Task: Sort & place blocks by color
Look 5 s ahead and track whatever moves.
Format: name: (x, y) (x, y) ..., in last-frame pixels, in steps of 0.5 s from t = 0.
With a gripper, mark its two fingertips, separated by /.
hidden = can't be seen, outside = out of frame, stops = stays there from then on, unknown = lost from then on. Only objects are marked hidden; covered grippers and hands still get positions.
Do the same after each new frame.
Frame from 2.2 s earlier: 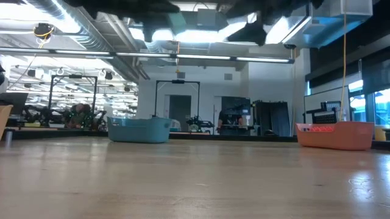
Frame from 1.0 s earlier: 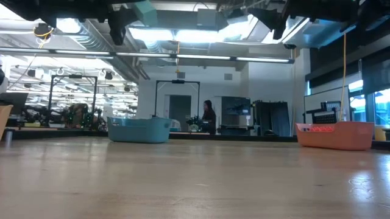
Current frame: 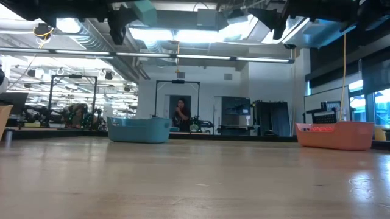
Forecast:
green block: (145, 12) (138, 10) (33, 17) (2, 24) hidden hidden hidden hidden hidden hidden hidden
robot's left gripper: (149, 10)/outside (146, 7)/outside (54, 27)/(48, 12) (0, 38)/outside outside outside outside outside (88, 10)/outside outside outside

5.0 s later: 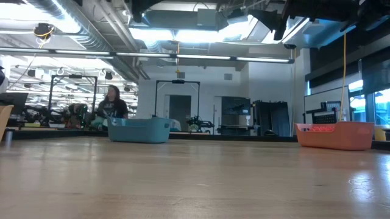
robot's right gripper: outside/(248, 11) outside/(248, 10) outside/(248, 10) outside/(248, 9) outside/(248, 10) outside/(248, 0) outside outside outside outside outside

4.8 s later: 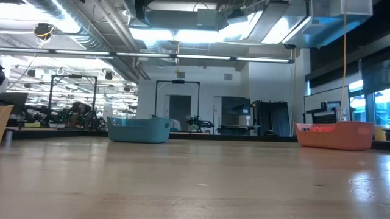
robot's left gripper: outside outside outside outside outside (182, 9)/outside (197, 0)/outside outside outside outside outside
robot's right gripper: outside (281, 38)/(282, 51) outside outside outside outside outside/(205, 11) outside/(198, 5) outside/(194, 0) outside/(194, 3) outside

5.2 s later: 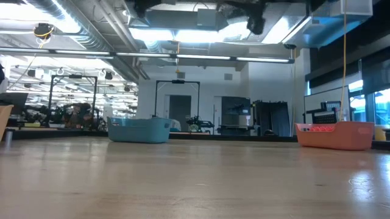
robot's right gripper: outside/(222, 2) outside outside outside stops

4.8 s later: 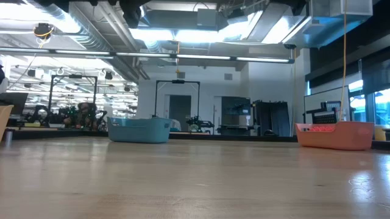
yellow plastic basket: (3, 123) (3, 123) (3, 123) (3, 123) (4, 124) (5, 126) (10, 128) stops
robot's left gripper: outside outside outside outside outside (1, 119)/outside (6, 116)/outside outside outside (36, 77)/(4, 65) outside

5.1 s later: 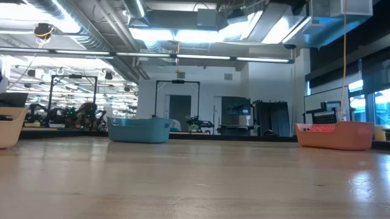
robot's left gripper: outside outside outside outside outside outside outside outside (112, 72)/(100, 66) outside outside

